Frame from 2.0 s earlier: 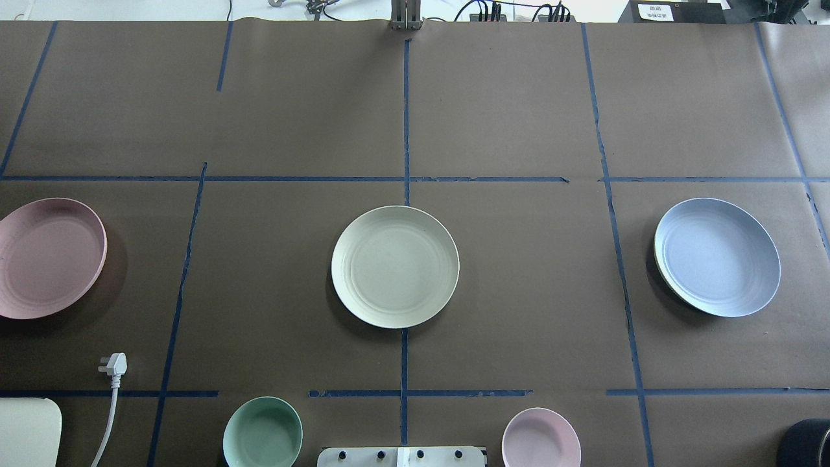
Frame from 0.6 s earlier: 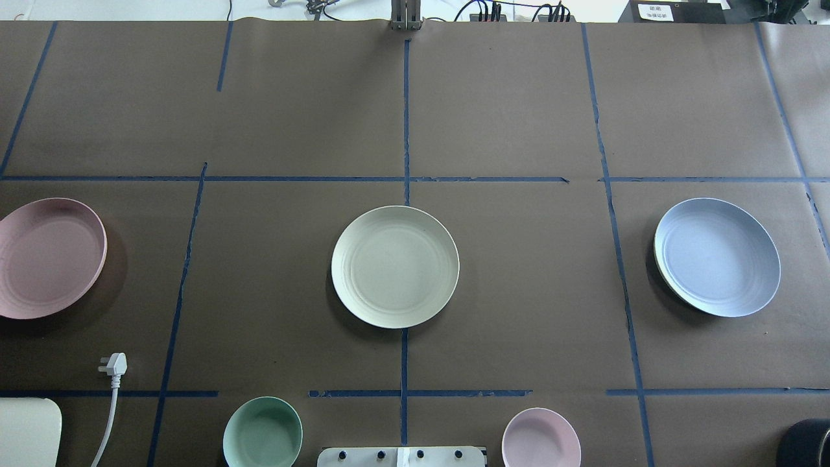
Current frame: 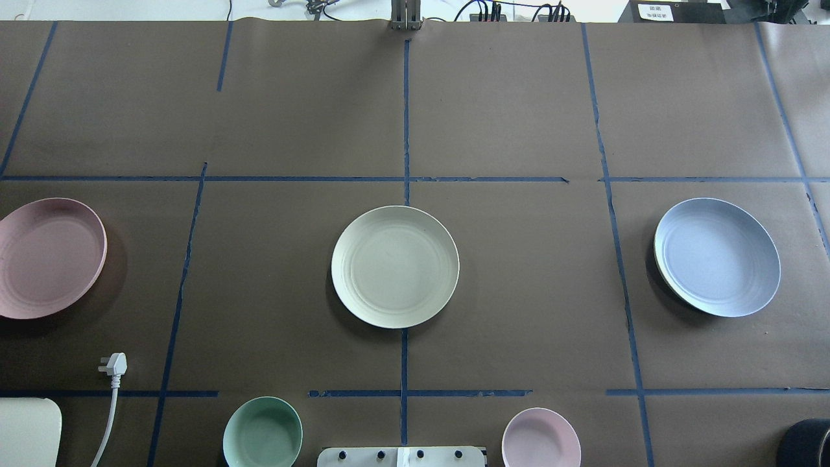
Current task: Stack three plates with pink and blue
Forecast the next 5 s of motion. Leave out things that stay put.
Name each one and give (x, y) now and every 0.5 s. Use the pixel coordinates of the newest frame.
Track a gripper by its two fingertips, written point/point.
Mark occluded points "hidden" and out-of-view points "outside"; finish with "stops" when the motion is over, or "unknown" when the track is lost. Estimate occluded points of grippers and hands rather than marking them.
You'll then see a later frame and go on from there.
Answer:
pink plate: (47, 258) (50, 258) (53, 258) (81, 237) (147, 197) (313, 215) (383, 242) (393, 267) stops
robot's left gripper: outside outside outside/(19, 247) (23, 236)/(27, 236) (142, 184)/(144, 184) (295, 213)/(297, 213) (313, 241)/(333, 240) (285, 221)/(325, 213) (265, 193)/(306, 181) (259, 193)/(299, 181) (256, 196)/(297, 185)
robot's right gripper: outside outside outside outside outside outside outside (809, 199)/outside (763, 224)/(804, 220) (755, 241)/(789, 239) (753, 247)/(765, 246)

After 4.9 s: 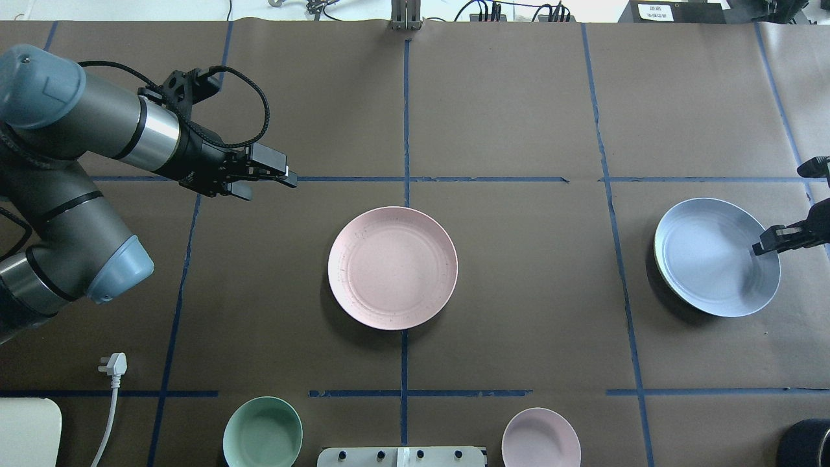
blue plate: (717, 257) (673, 248) (564, 236) (440, 257) (396, 268) stops
robot's left gripper: (256, 196)/(297, 184) (257, 195)/(298, 184) (257, 189)/(297, 178) (255, 185)/(296, 173) (250, 182)/(291, 170) (174, 166)/(213, 158) (2, 132)/(46, 144) outside outside outside outside
robot's right gripper: (753, 247)/(771, 246) (731, 236)/(733, 236) (597, 228)/(600, 228) (473, 266)/(475, 267) (453, 259)/(477, 263) (559, 194)/(601, 205) (758, 169)/(803, 164) outside outside stops

